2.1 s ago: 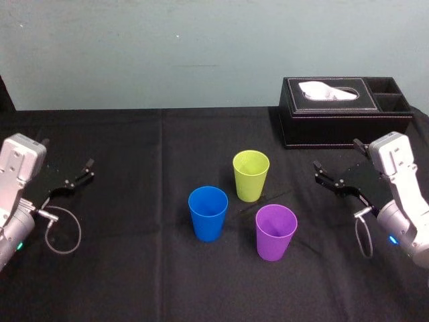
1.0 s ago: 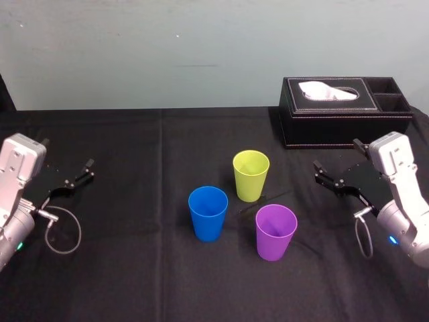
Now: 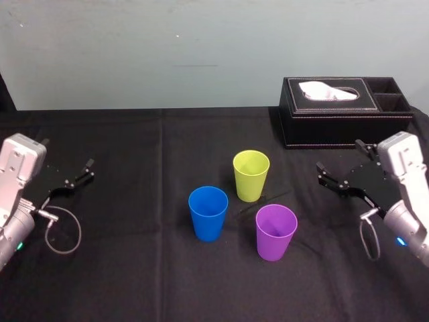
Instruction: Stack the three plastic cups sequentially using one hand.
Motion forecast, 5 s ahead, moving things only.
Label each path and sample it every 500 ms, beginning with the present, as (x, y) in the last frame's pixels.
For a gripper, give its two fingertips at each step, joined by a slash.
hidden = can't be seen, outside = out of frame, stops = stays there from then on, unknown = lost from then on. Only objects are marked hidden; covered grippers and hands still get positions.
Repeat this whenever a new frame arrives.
robot's right gripper: (317, 161)/(353, 141) (325, 164)/(361, 140) (328, 194)/(358, 164) (317, 237)/(341, 204) (301, 257)/(324, 223) (285, 257)/(308, 224) (273, 247)/(297, 216) (263, 243)/(287, 213) (256, 236)/(281, 208) (258, 233)/(279, 210) (260, 232)/(277, 211)

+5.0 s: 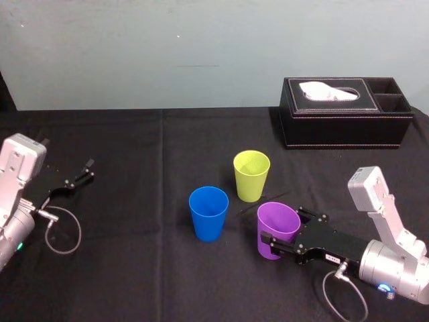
purple plastic cup: (277, 229) (278, 228) (284, 218) (289, 179) (275, 150) (265, 140) (259, 140) (256, 142) (255, 145) (255, 148) (252, 165)
robot's right gripper: (260, 232)/(277, 211) (260, 232)/(277, 211) (268, 223)/(287, 202) (271, 175)/(292, 155) (254, 146)/(277, 127) (246, 139)/(268, 121) (240, 140)/(262, 123) (237, 142)/(259, 125) (238, 146)/(260, 129) (238, 148)/(259, 131) (235, 150)/(263, 129)

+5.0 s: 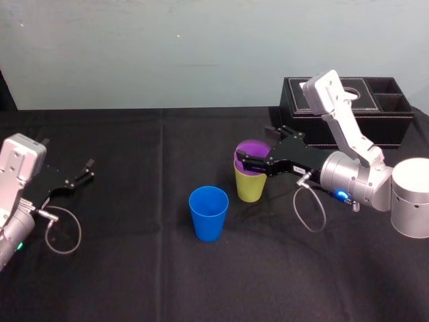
robot's right gripper: (236, 150)/(262, 129) (235, 151)/(264, 128) (249, 142)/(279, 119) (266, 186)/(292, 157) (248, 226)/(272, 195) (231, 238)/(254, 208) (220, 240)/(243, 211) (207, 235)/(230, 205) (200, 230)/(223, 201) (193, 229)/(216, 200) (188, 222)/(212, 193)

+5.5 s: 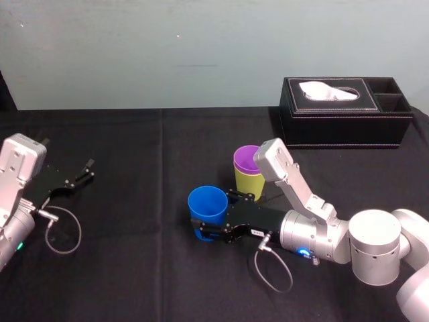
blue plastic cup: (207, 212) (209, 210) (211, 209) (213, 207) (227, 182) (241, 157) (254, 136) (256, 134) (255, 138) (254, 144) (253, 153)
robot's right gripper: (190, 219)/(209, 195) (191, 217)/(208, 197) (191, 217)/(208, 197) (196, 212)/(214, 191) (211, 177)/(230, 155) (224, 149)/(245, 129) (236, 136)/(257, 119) (238, 135)/(259, 119) (237, 139)/(258, 122) (237, 145)/(258, 129) (236, 146)/(258, 129)

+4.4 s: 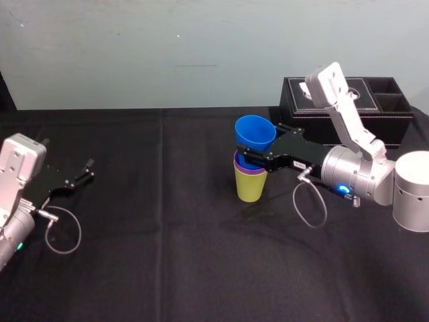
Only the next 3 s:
blue plastic cup: (254, 142) (253, 151) (252, 161) (252, 165) stops
robot's right gripper: (237, 143)/(258, 127) (237, 146)/(258, 130) (233, 148)/(262, 126) (236, 145)/(265, 124) (275, 144)/(307, 124) (302, 156)/(334, 139) (307, 163)/(339, 147)

